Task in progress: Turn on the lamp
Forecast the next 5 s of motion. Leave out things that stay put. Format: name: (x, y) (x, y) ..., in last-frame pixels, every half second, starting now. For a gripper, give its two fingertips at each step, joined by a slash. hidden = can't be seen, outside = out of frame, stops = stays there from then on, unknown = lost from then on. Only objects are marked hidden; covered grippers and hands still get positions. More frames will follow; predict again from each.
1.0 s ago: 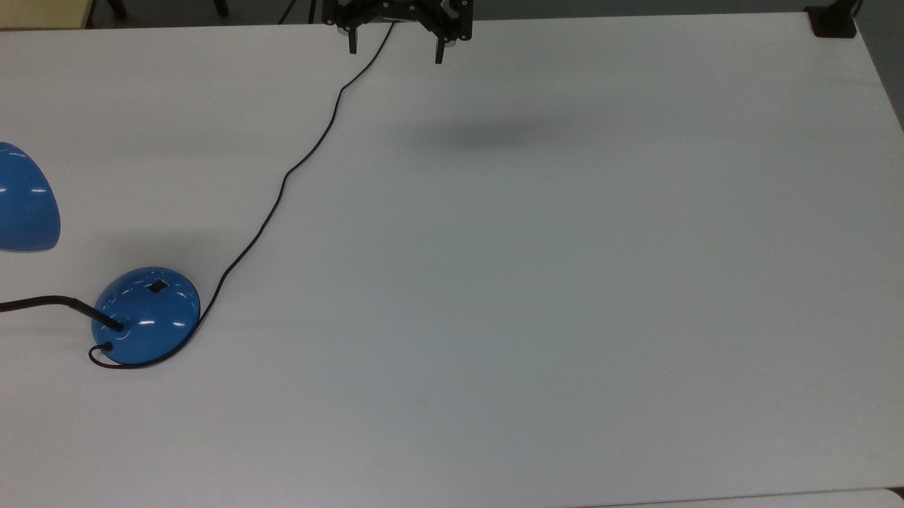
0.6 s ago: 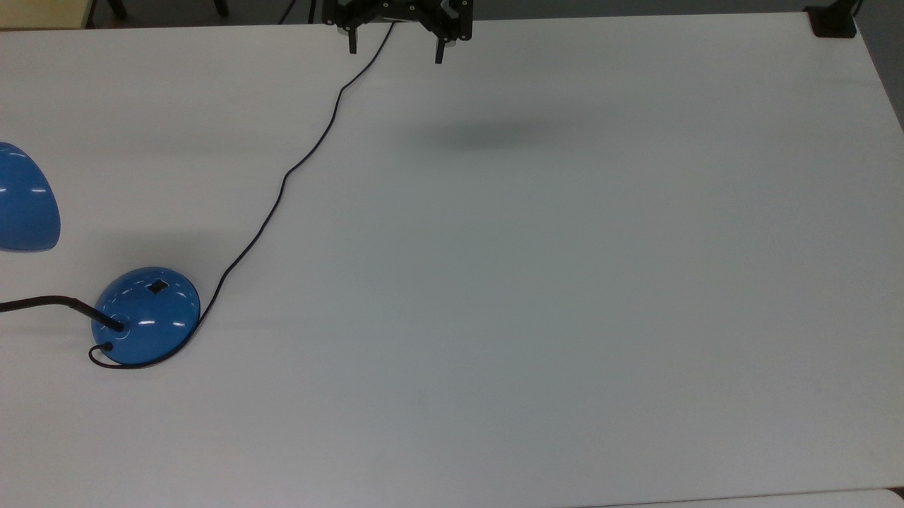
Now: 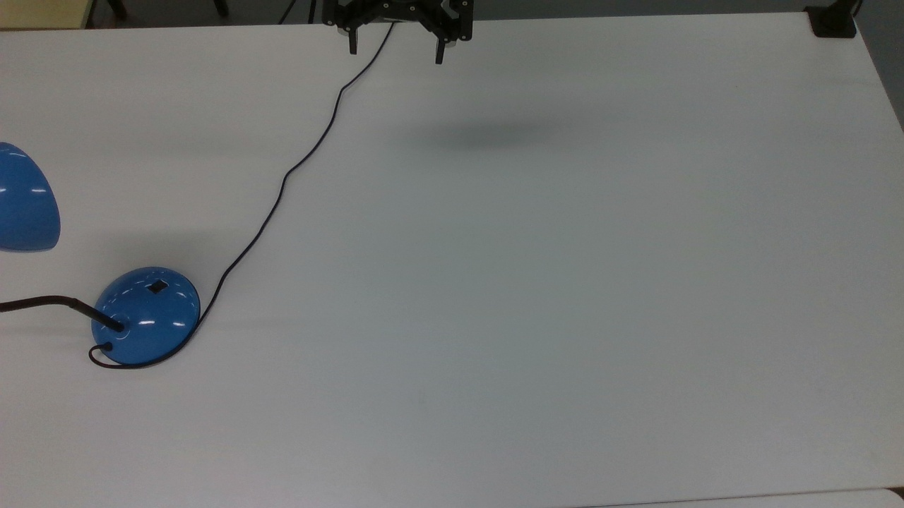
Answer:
gripper: (356, 47)/(434, 55) (387, 59)/(411, 60) (367, 68)/(368, 68) (274, 149)/(275, 149) (224, 229)/(224, 230) (189, 270)/(189, 270) (164, 281)/(164, 282) (153, 282)/(154, 282) (147, 290)/(147, 290) (144, 292)/(144, 293) (136, 293)/(137, 294)

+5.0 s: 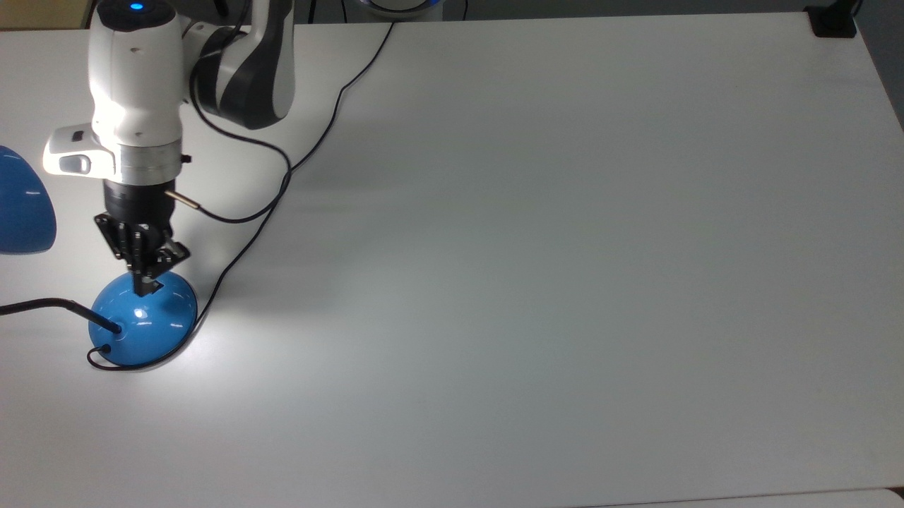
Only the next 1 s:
gripper: (143, 293)/(144, 293) (300, 222)/(300, 222) (378, 111)/(379, 111)

